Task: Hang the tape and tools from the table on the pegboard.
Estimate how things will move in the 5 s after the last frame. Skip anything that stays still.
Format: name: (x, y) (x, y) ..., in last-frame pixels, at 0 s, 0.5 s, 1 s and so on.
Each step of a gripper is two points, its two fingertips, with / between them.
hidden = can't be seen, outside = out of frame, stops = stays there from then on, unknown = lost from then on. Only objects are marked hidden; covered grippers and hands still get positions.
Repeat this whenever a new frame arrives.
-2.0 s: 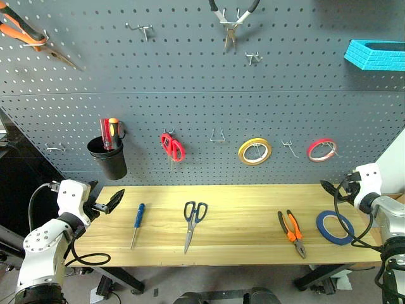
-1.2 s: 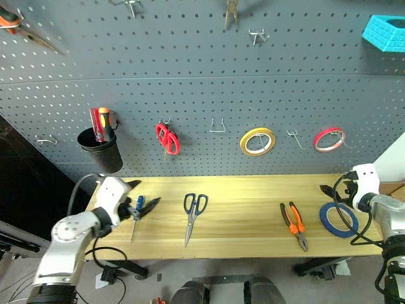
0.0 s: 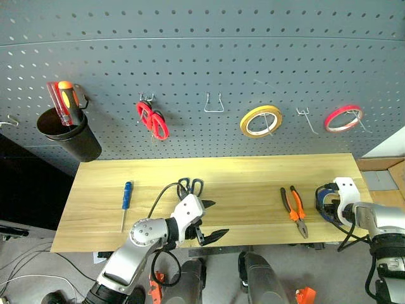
blue tape roll: (335, 205) (338, 189) (312, 140) (295, 131) (287, 133) (279, 127) (275, 122) (274, 121) (276, 122) stops
orange and black pliers: (294, 210) (288, 204) (280, 198) (279, 197) (279, 196) (279, 196) (278, 196) (279, 196) (280, 198) stops
blue-handled scissors: (187, 198) (182, 202) (176, 205) (174, 205) (175, 203) (175, 203) stops
blue screwdriver: (127, 203) (119, 207) (111, 214) (109, 215) (111, 212) (111, 212) (111, 212) (112, 211) (114, 210) stops
left gripper: (216, 203)/(229, 229) (224, 168)/(240, 191) (223, 151)/(241, 173) (217, 150)/(236, 171) (212, 153)/(231, 173) (211, 153)/(230, 174) (210, 154)/(229, 174) (209, 161)/(227, 181) (209, 177)/(226, 200) (210, 193)/(225, 218) (212, 193)/(227, 219)
right gripper: (318, 207)/(332, 201) (319, 197)/(331, 193) (290, 153)/(301, 148) (273, 144)/(285, 139) (266, 148)/(277, 143) (260, 143)/(270, 137) (257, 138)/(267, 132) (258, 144)/(269, 137) (263, 167)/(280, 159) (269, 189)/(290, 181) (269, 192)/(283, 184)

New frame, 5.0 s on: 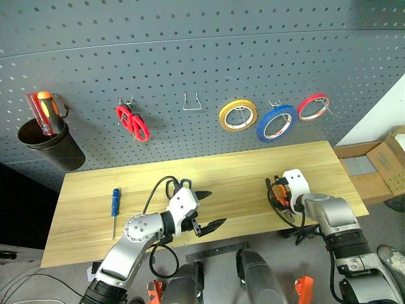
blue tape roll: (277, 123) (280, 122) (281, 121) (287, 123) (293, 124) (292, 125) (291, 125) (292, 125) (287, 125) stops
orange and black pliers: (281, 199) (280, 199) (252, 147) (225, 90) (198, 60) (196, 66) (203, 83) (207, 87) (202, 87) stops
blue-handled scissors: (177, 200) (178, 200) (177, 200) (180, 199) stops
blue screwdriver: (115, 210) (116, 210) (115, 210) (118, 208) (121, 206) (122, 205) (122, 205) hidden (121, 205) stops
left gripper: (212, 193)/(227, 219) (209, 187)/(225, 213) (173, 135)/(200, 151) (163, 136)/(194, 151) (153, 139)/(188, 152) (152, 146)/(186, 158) (152, 149)/(185, 160) (149, 171)/(180, 179) (153, 211)/(185, 214) (157, 213)/(190, 215) (166, 201)/(196, 203)
right gripper: (269, 192)/(283, 184) (269, 193)/(280, 186) (248, 163)/(261, 149) (218, 111)/(237, 94) (190, 78)/(211, 61) (186, 81)/(209, 68) (188, 99)/(216, 84) (204, 126)/(230, 109) (216, 183)/(235, 165) (217, 219)/(230, 194) (213, 223)/(223, 196)

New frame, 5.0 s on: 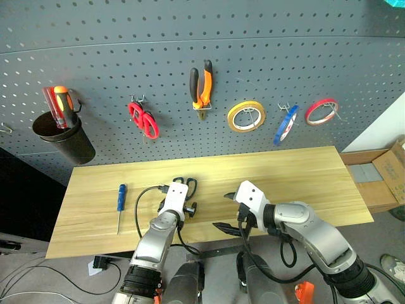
blue tape roll: (287, 125) (283, 125) (289, 127) (291, 128) (293, 130) (298, 132) (295, 131) (293, 131) (293, 132) (295, 131) (295, 126)
orange and black pliers: (202, 88) (200, 89) (206, 88) (209, 89) (214, 90) (219, 92) (216, 93) (214, 94) (214, 94) (216, 91) (212, 85)
blue-handled scissors: (182, 198) (184, 193) (187, 179) (174, 159) (157, 139) (153, 129) (157, 132) (157, 132) (158, 131) (158, 129) (153, 126)
blue screwdriver: (121, 205) (120, 206) (123, 204) hidden hidden hidden hidden hidden hidden (129, 201) (130, 199)
left gripper: (166, 201)/(196, 203) (178, 200)/(185, 201) (178, 192)/(184, 194) (165, 174)/(172, 177) (150, 159)/(157, 161) (147, 148)/(155, 151) (148, 151)/(158, 154) (135, 152)/(156, 155) (118, 173)/(146, 175) (114, 193)/(137, 194) (121, 194)/(135, 196)
right gripper: (213, 223)/(223, 196) (215, 221)/(226, 194) (221, 213)/(230, 186) (214, 190)/(223, 161) (212, 175)/(220, 144) (207, 170)/(216, 138) (207, 171)/(216, 137) (206, 172)/(215, 138) (204, 186)/(212, 151) (202, 205)/(208, 172) (202, 211)/(209, 178)

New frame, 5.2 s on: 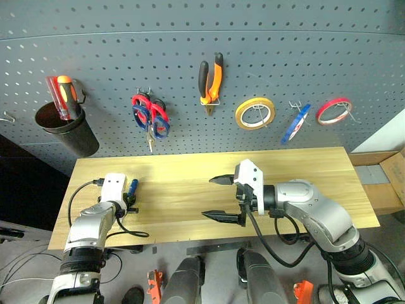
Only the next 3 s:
blue tape roll: (296, 124) (304, 126) (311, 129) (308, 127) (305, 125) (303, 126) (303, 128)
orange and black pliers: (211, 83) (221, 82) (229, 82) (224, 82) (222, 82) stops
blue-handled scissors: (151, 125) (159, 123) (165, 121) (161, 122) stops
blue screwdriver: (130, 198) (99, 125) (66, 63) (52, 65) (63, 100) (79, 115) (85, 114)
left gripper: (123, 195)/(134, 196) (95, 129)/(106, 131) (63, 70)/(77, 71) (51, 69)/(64, 69) (58, 87)/(79, 88) (74, 99)/(109, 106) (112, 140)/(142, 146)
right gripper: (201, 213)/(209, 181) (196, 209)/(200, 174) (191, 201)/(193, 164) (183, 172)/(192, 137) (177, 141)/(192, 106) (185, 159)/(196, 122) (199, 171)/(209, 138)

